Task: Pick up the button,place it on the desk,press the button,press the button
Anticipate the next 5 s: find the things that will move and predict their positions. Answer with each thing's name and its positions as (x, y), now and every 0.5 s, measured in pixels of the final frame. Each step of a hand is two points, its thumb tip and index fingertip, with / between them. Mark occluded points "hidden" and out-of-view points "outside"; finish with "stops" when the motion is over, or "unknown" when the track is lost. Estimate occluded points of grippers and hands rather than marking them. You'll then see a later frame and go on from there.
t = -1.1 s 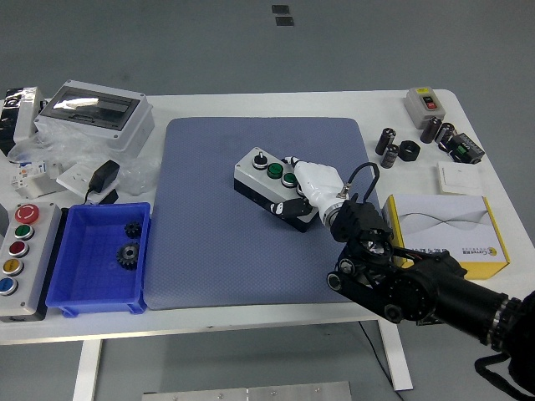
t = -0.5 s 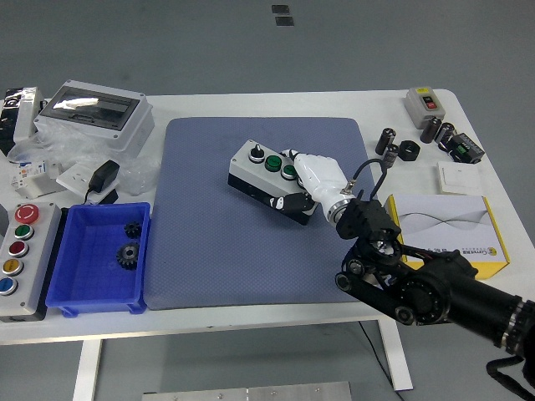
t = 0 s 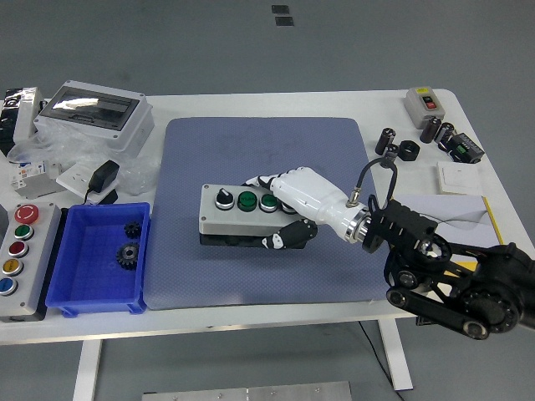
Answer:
grey four-button control box: (252, 216) (254, 229) (262, 232) (268, 232) (273, 229) stops
white and black robot hand: (256, 243)/(242, 185) (255, 253)/(243, 200) (262, 255)/(252, 204) (269, 253)/(257, 201) (277, 248)/(257, 190) (280, 248)/(266, 190) (283, 250)/(270, 191) (285, 240)/(275, 180) (305, 243)/(293, 189) (337, 260)/(318, 216) (323, 245)/(302, 218)

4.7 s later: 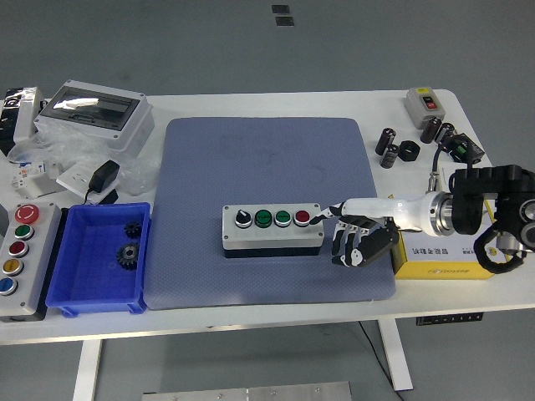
white and black robot hand: (333, 261)/(310, 222) (317, 235)/(296, 215) (316, 235)/(296, 215) (317, 234)/(298, 214) (320, 232)/(300, 213) (313, 217)/(290, 201) (355, 140)/(343, 116) (431, 71)/(434, 44) (517, 41)/(527, 19) (498, 56)/(496, 40) (454, 66)/(449, 52)

